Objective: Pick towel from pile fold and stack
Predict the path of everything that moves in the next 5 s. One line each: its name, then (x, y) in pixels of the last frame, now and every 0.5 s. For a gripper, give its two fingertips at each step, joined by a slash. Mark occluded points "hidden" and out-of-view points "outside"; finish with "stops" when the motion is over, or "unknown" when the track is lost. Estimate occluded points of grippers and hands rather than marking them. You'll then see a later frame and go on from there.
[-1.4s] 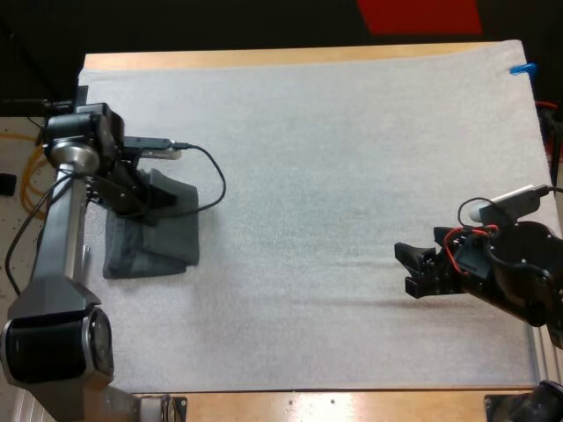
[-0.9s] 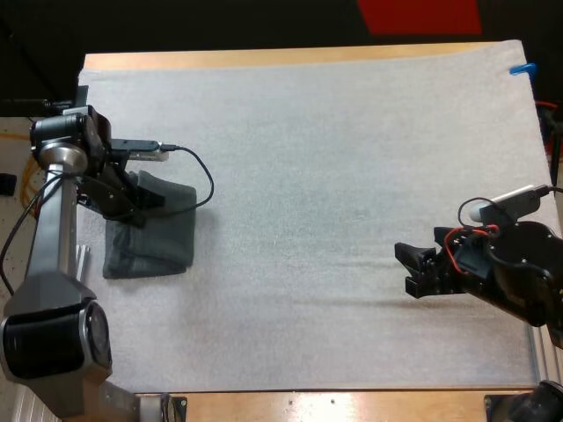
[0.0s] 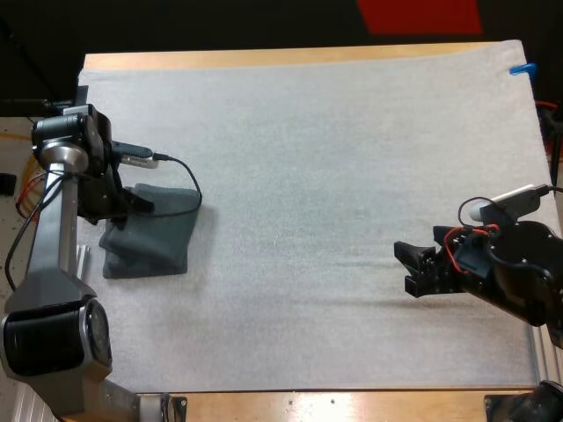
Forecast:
robot's left gripper: (103, 209)/(129, 210) (133, 219)/(158, 218) (140, 249)/(164, 248) (117, 182)/(144, 180) (115, 162)/(146, 163) (114, 163)/(145, 165) (100, 187)/(134, 190) (104, 256)/(140, 262) (92, 332)/(128, 337) (101, 342)/(135, 344) (104, 300)/(138, 301)
robot's right gripper: (397, 249)/(433, 223) (388, 248)/(421, 220) (383, 245)/(415, 216) (382, 244)/(415, 216) (382, 198)/(416, 178) (497, 177)/(541, 166) (542, 222)/outside (545, 271)/outside (541, 316)/outside (539, 310)/outside (537, 283)/outside

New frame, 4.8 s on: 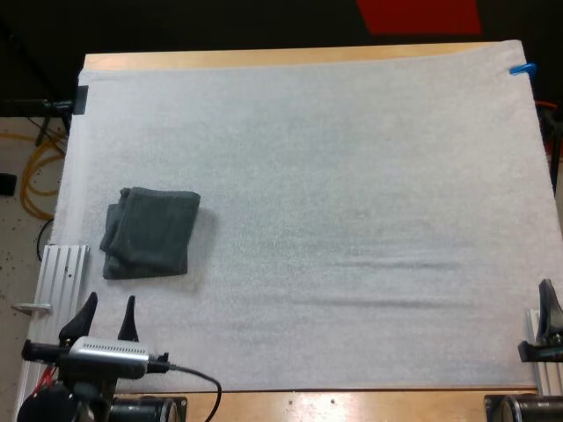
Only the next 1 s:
robot's left gripper: (94, 303)/(129, 305) (115, 304)/(147, 305) (115, 304)/(147, 305)
robot's right gripper: (544, 287)/outside (521, 292)/outside (518, 296)/outside

